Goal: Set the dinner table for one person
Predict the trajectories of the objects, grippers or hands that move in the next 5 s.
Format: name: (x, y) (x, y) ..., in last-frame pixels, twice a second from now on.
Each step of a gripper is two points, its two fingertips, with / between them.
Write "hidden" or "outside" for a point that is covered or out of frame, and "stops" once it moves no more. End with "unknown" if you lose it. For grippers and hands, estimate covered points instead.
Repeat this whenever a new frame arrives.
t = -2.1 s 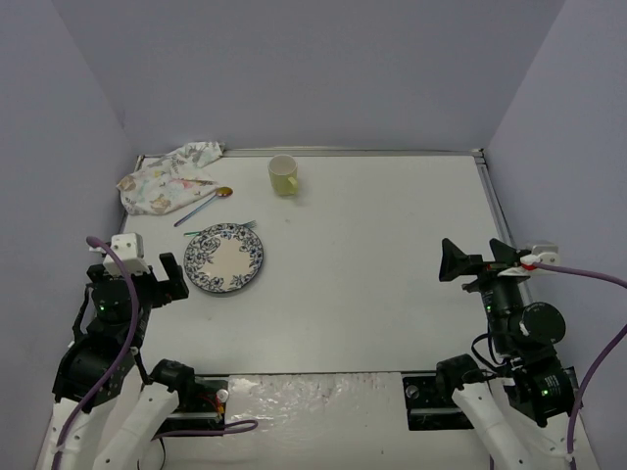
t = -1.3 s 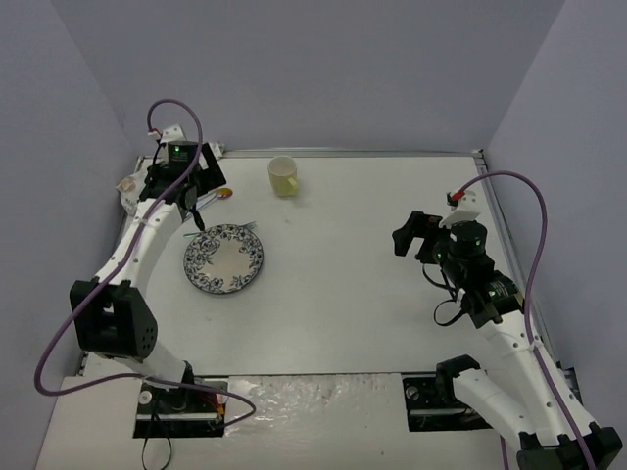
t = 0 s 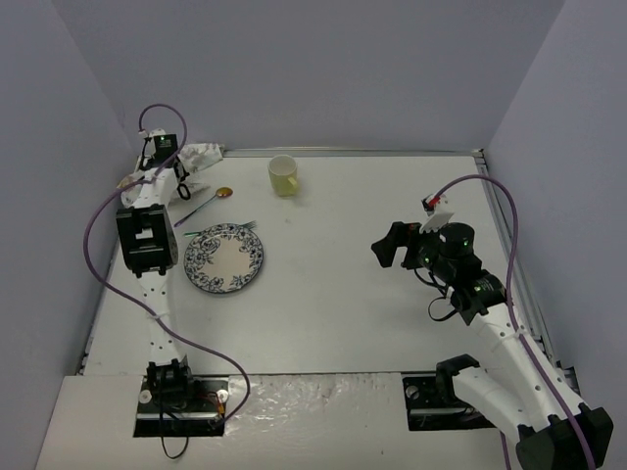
animal-print cloth placemat: (168, 178) (234, 164) (313, 305) (328, 322) (328, 316) (332, 312) (345, 297) (353, 283) (350, 277) stops
left gripper: (170, 171)/(175, 169) (238, 121)/(243, 119) (347, 241)/(352, 242) (330, 256)/(353, 266) (285, 257)/(309, 261) (291, 264)/(302, 265) (296, 258)/(300, 259) (292, 238)/(304, 239) (285, 213)/(311, 215) (281, 213)/(307, 215) (278, 218)/(304, 221)
right gripper: (385, 265)/(408, 268) (396, 250)/(419, 254) (418, 259)/(441, 267) (403, 275)/(423, 282) (389, 288)/(407, 295) (394, 283)/(403, 286) (414, 246)/(418, 248) (428, 219)/(438, 222) (428, 218)/(449, 225) (422, 217)/(442, 222) (421, 217)/(435, 219)

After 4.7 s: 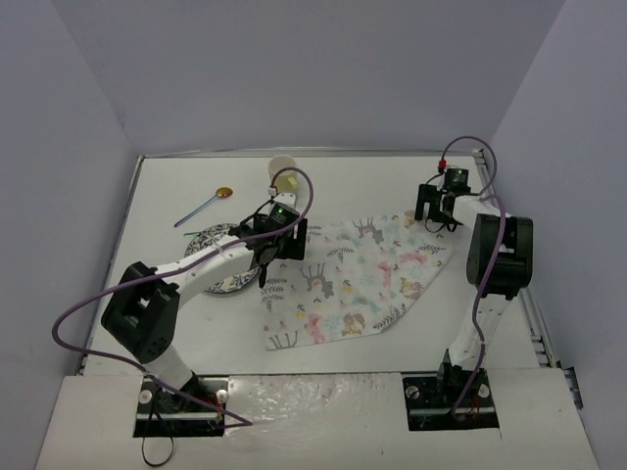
animal-print cloth placemat: (350, 277) (350, 277) (356, 277) (362, 275) (364, 273) (362, 271) (365, 248) (372, 199) (379, 202) (392, 240) (406, 271)
left gripper: (279, 217)/(305, 220) (278, 218)/(302, 221) (277, 218)/(302, 221) (285, 211)/(306, 213) (293, 205)/(309, 206) (297, 207)/(305, 207) (290, 191)/(294, 192) (268, 159)/(272, 160) (255, 165)/(258, 166) (264, 201)/(268, 202) (279, 236)/(283, 238)
right gripper: (418, 218)/(437, 221) (423, 215)/(433, 217) (439, 219)/(443, 221) (446, 226)/(450, 228) (451, 232)/(455, 234) (448, 233)/(452, 235) (461, 208)/(465, 209) (491, 161)/(495, 161) (509, 163)/(513, 163) (530, 187)/(535, 187) (549, 219)/(554, 219)

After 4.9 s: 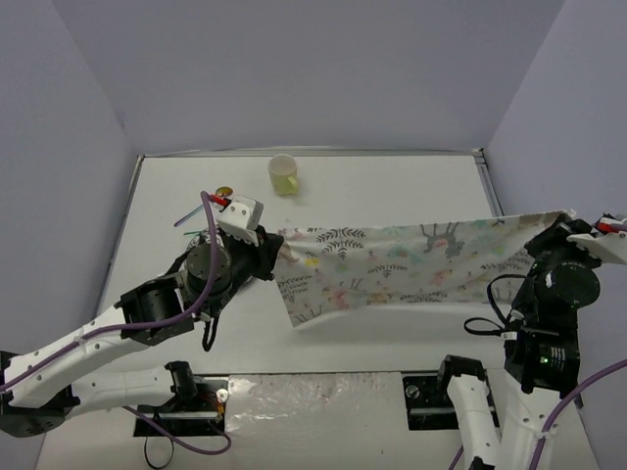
animal-print cloth placemat: (407, 266) (403, 289) (400, 301) (403, 297) (407, 293) stops
left gripper: (275, 236)/(279, 238) (296, 237)/(300, 239) (310, 235)/(314, 236) (303, 220)/(316, 221) (293, 202)/(318, 203) (311, 240)/(335, 242) (317, 262)/(340, 263) (319, 263)/(343, 265) (319, 254)/(345, 256) (273, 227)/(301, 224) (203, 255)/(210, 239)
right gripper: (560, 215)/(565, 215) (505, 234)/(509, 235) (468, 242)/(472, 244) (462, 230)/(471, 235) (455, 216)/(471, 226) (446, 225)/(463, 235) (446, 225)/(463, 235) (449, 222)/(466, 233) (452, 215)/(470, 227) (435, 204)/(456, 218) (414, 229)/(435, 239)

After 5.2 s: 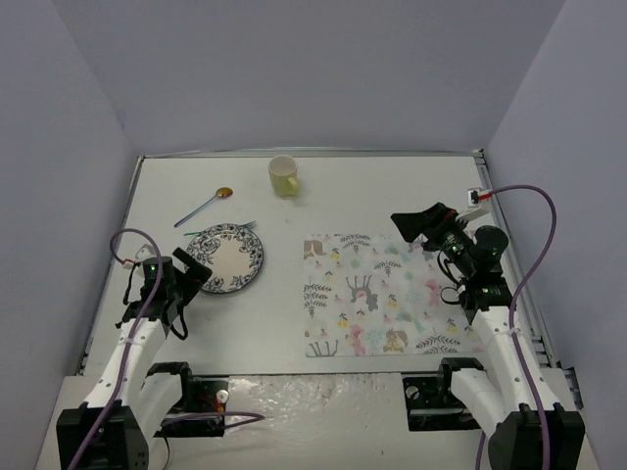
blue floral plate: (223, 258) (226, 256) (229, 253) (233, 257) (245, 264) (304, 261) (373, 267) (403, 278) (414, 281) (416, 287) (416, 288)
left gripper: (182, 272)/(177, 251) (195, 268)/(195, 253) (206, 267)/(209, 261) (208, 277)/(210, 273) (219, 283)/(221, 279) (274, 270)/(275, 266) (341, 266)/(342, 262) (370, 273)/(371, 269) (381, 275)/(382, 271) (385, 281)/(386, 277) (384, 282)/(394, 272)
right gripper: (408, 240)/(428, 249) (403, 246)/(423, 253) (400, 251)/(419, 257) (400, 252)/(419, 257) (402, 250)/(422, 255) (411, 246)/(433, 250) (416, 251)/(438, 255) (417, 254)/(439, 258) stops

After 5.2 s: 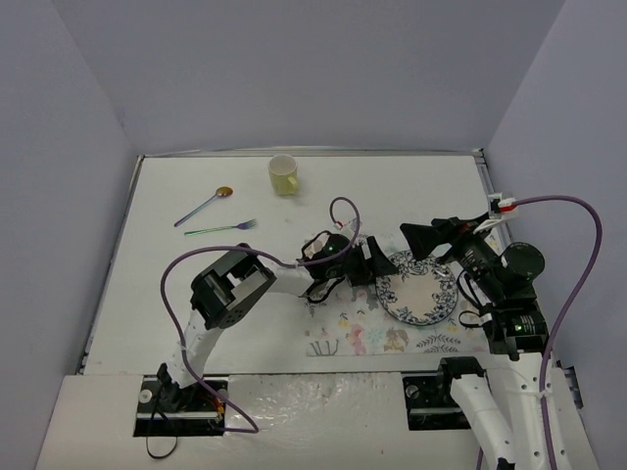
yellow mug: (283, 175) (283, 175) (283, 175) (283, 175) (283, 175) (283, 179) (284, 194) (282, 226) (270, 246) (267, 254) (265, 256)
left gripper: (383, 282)/(397, 269) (337, 230)/(358, 225) (270, 156)/(297, 154) (251, 129)/(274, 125) (263, 148)/(274, 144) (268, 164)/(272, 164) (268, 181)/(272, 181) (268, 215)/(272, 215) (255, 236)/(261, 236) (250, 244)/(258, 244) (211, 206)/(238, 202)
right gripper: (418, 258)/(441, 262) (418, 257)/(441, 262) (417, 253)/(441, 259) (413, 251)/(437, 257) (410, 252)/(433, 257) (407, 254)/(430, 258) (395, 258)/(419, 261) (364, 274)/(387, 272) (339, 289)/(360, 283) (320, 300)/(340, 290) (297, 282)/(315, 273)

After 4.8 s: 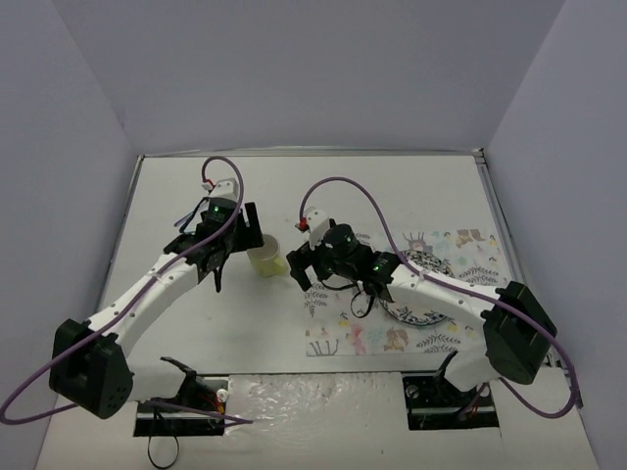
yellow mug: (265, 256) (265, 256) (265, 256) (265, 256) (269, 257) (332, 230) (419, 208) (475, 224) (488, 240) (491, 230) (491, 230)
left gripper: (225, 208)/(251, 204) (182, 202)/(211, 198) (164, 212)/(195, 209) (161, 214)/(191, 211) (160, 214)/(190, 211) (160, 214)/(190, 211) (161, 215)/(191, 212) (163, 217)/(193, 214) stops
right gripper: (305, 289)/(323, 279) (280, 267)/(300, 260) (270, 260)/(288, 254) (273, 254)/(282, 251) (278, 254)/(283, 252) (341, 226)/(345, 225) (429, 203)/(433, 202) (486, 217)/(490, 217) (500, 230)/(504, 231) (503, 221)/(506, 222) (503, 221)/(506, 222)

